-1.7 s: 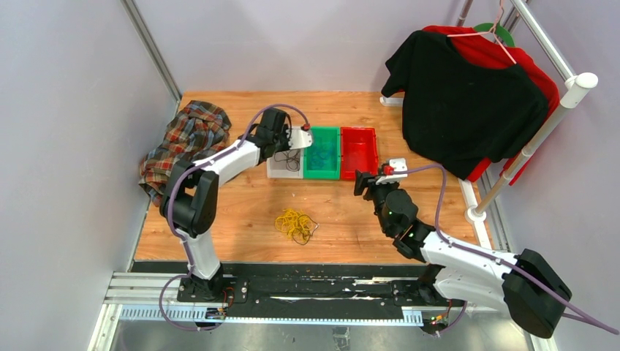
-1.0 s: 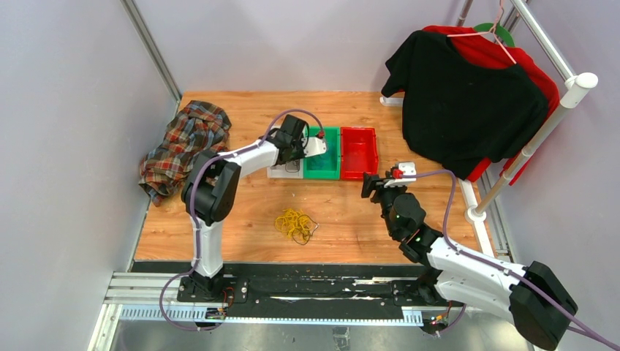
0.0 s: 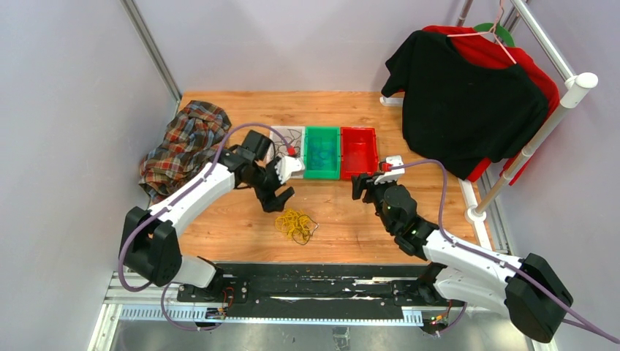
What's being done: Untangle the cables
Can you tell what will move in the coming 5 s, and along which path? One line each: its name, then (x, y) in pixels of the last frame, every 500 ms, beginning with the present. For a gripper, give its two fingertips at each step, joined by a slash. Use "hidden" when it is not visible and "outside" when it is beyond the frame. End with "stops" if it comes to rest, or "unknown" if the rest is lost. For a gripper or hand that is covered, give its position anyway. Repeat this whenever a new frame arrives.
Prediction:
long yellow cable: (294, 225) (294, 224) (290, 222) (286, 218) (284, 215) (278, 210) (270, 215) (270, 217) (271, 216) (264, 219) (263, 218)
small yellow cable bundle: (294, 225) (294, 224) (291, 222) (288, 219) (286, 216) (279, 210) hidden (271, 221) (273, 219) (265, 221) (264, 219)
thin dark cable: (305, 230) (304, 230) (298, 228) (297, 222) (301, 214) (325, 191) (382, 150) (380, 127) (328, 120) (288, 132) (287, 143)
robot's left gripper: (275, 189)/(283, 209) (279, 211)/(283, 220) (276, 207)/(276, 207) (271, 208)/(271, 208) (268, 205)/(268, 205) (258, 206)/(258, 206) (246, 212)/(246, 212) (245, 211)/(245, 211) (255, 208)/(255, 209) (253, 209)/(253, 218) (245, 177)/(253, 200)
robot's right gripper: (353, 175)/(373, 172) (345, 181)/(364, 177) (308, 214)/(323, 204) (299, 220)/(309, 211) (304, 215)/(304, 215) (343, 180)/(344, 180) (393, 153)/(394, 153) (405, 125)/(406, 125) (329, 119)/(329, 119) (294, 125)/(294, 125) (289, 138)/(289, 138)

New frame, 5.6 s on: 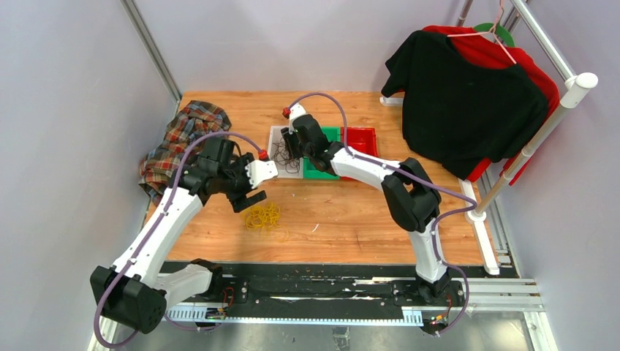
long yellow cable: (262, 216) (262, 216) (262, 216) (271, 212) (275, 208) (275, 207) (278, 204) (280, 203) (275, 203) (278, 193) (288, 194)
small yellow cable bundle: (263, 217) (263, 217) (263, 217) (274, 214) (278, 212) (279, 211) (282, 206) (287, 205) (281, 209) (281, 195) (295, 196)
robot's left gripper: (246, 179)/(255, 203) (245, 200)/(249, 219) (248, 211)/(249, 213) (259, 200)/(259, 200) (262, 197)/(262, 197) (264, 194)/(264, 194) stops
robot's right gripper: (286, 147)/(294, 143) (299, 148)/(317, 140) (306, 179)/(324, 170) (290, 194)/(306, 182) (284, 198)/(300, 184) (279, 205)/(295, 191) (288, 204)/(290, 202) (303, 196)/(305, 195) (271, 205)/(286, 190) (274, 192)/(279, 189) (302, 177)/(302, 177)

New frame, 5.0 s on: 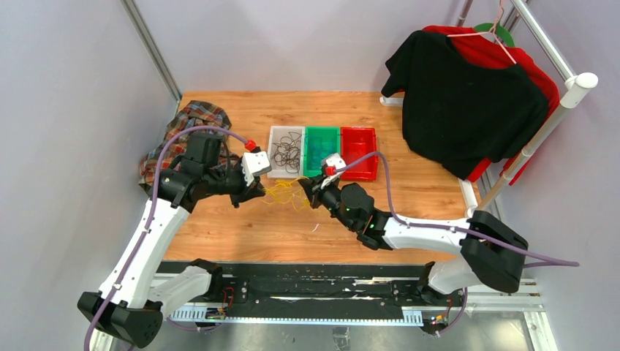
long yellow cable: (287, 194) (299, 193) (301, 193) (287, 212) (287, 210) (282, 208) (282, 211) (276, 213) (269, 214) (262, 231) (262, 234)
small yellow cable bundle: (294, 196) (309, 201) (301, 193) (292, 212) (291, 210) (290, 209) (289, 211) (280, 213) (270, 214) (264, 231) (264, 234)
robot's left gripper: (265, 193)/(265, 193) (261, 193)/(261, 193) (262, 180)/(269, 204) (279, 183)/(281, 199) (277, 199)/(277, 199) (268, 192)/(268, 192) stops
robot's right gripper: (300, 178)/(300, 178) (312, 177)/(312, 177) (308, 182)/(308, 181) (286, 193)/(286, 192) (283, 194)/(283, 193) (295, 195)/(297, 193) (295, 196)/(309, 184) (272, 192)/(286, 175) (273, 198)/(286, 181) (265, 215)/(277, 195) (257, 211)/(269, 191)

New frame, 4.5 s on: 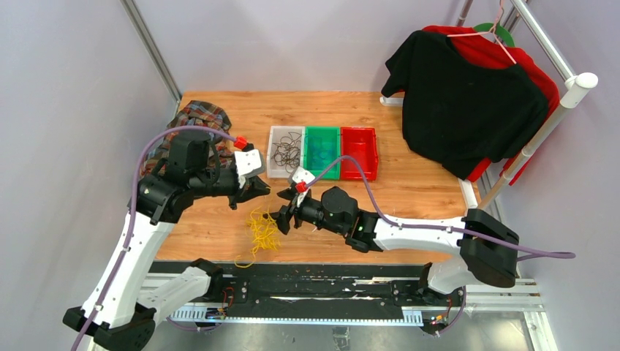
long yellow cable: (262, 233) (263, 234) (261, 220) (278, 200) (284, 182) (244, 147) (246, 154) (263, 187) (284, 225) (287, 227) (290, 228)
small yellow cable bundle: (263, 233) (264, 234) (261, 223) (279, 209) (293, 208) (294, 208) (294, 209) (289, 216) (286, 226) (289, 228) (291, 229)
robot's left gripper: (270, 191)/(270, 191) (271, 191)/(271, 191) (272, 192)/(272, 192) (266, 180)/(266, 180) (249, 146)/(249, 146) (177, 41)/(177, 41) (159, 25)/(159, 25) (229, 139)/(229, 139) (211, 182)/(216, 196) (249, 200)/(244, 229) (271, 223)/(258, 237)
robot's right gripper: (263, 215)/(276, 195) (256, 211)/(269, 191) (250, 201)/(265, 185) (276, 202)/(285, 195) (291, 205)/(299, 201) (294, 205)/(307, 200) (302, 206)/(321, 200) (299, 207)/(317, 195) (287, 218)/(301, 205) (291, 214)/(304, 203) (293, 213)/(305, 205)

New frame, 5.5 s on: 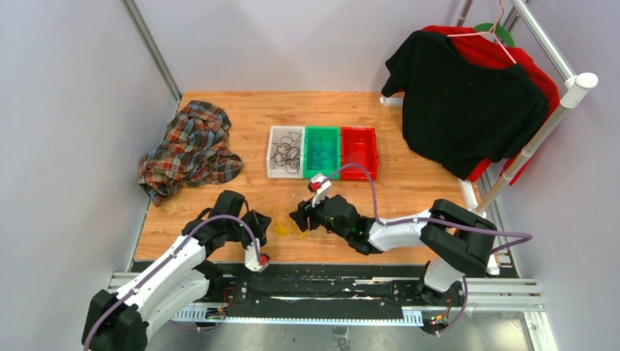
long yellow cable: (289, 228) (281, 215) (285, 215) (272, 200) (268, 181) (263, 159) (234, 119) (212, 94) (229, 142) (260, 178) (267, 186)
small yellow cable bundle: (291, 229) (284, 218) (290, 219) (274, 203) (287, 206) (307, 214) (317, 214) (320, 216) hidden (337, 216) (337, 216)
robot's left gripper: (270, 221)/(270, 221) (268, 198)/(268, 198) (265, 199)/(265, 199) (265, 192)/(265, 192) (261, 177)/(261, 177) (243, 124)/(243, 124) (181, 9)/(181, 9) outside (232, 90)/(232, 90) (257, 144)/(257, 144) (257, 149)/(257, 149)
robot's right gripper: (290, 213)/(301, 205) (278, 216)/(290, 201) (261, 203)/(269, 191) (258, 200)/(264, 193) (281, 207)/(283, 205) (305, 214)/(306, 214) (317, 212)/(318, 212) (321, 214)/(323, 214) (301, 191)/(321, 178) (278, 179)/(296, 157) (251, 177)/(262, 160)

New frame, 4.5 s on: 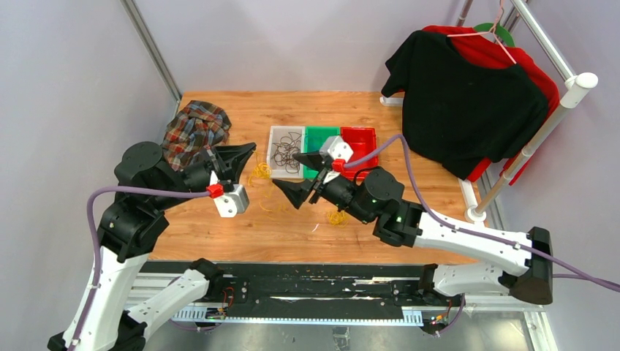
long yellow cable: (263, 181) (267, 187) (267, 190) (260, 185) (261, 179) (267, 181) (282, 155) (274, 140) (215, 123) (166, 124) (274, 165)
robot's left gripper: (257, 146)/(257, 146) (257, 149)/(257, 149) (256, 152)/(256, 152) (259, 141)/(259, 141) (240, 128)/(240, 128) (245, 145)/(245, 145) (222, 130)/(222, 130) (195, 115)/(195, 115) (120, 66)/(120, 66) (129, 69)/(129, 69) (239, 125)/(239, 125)
robot's right gripper: (273, 180)/(290, 157) (252, 174)/(262, 160) (267, 160)/(270, 158) (275, 172)/(280, 168) (292, 193)/(297, 189) (310, 171)/(311, 170) (371, 157)/(371, 157) (417, 167)/(418, 168) (443, 179)/(443, 179) (437, 185)/(437, 186) (406, 171)/(409, 172)

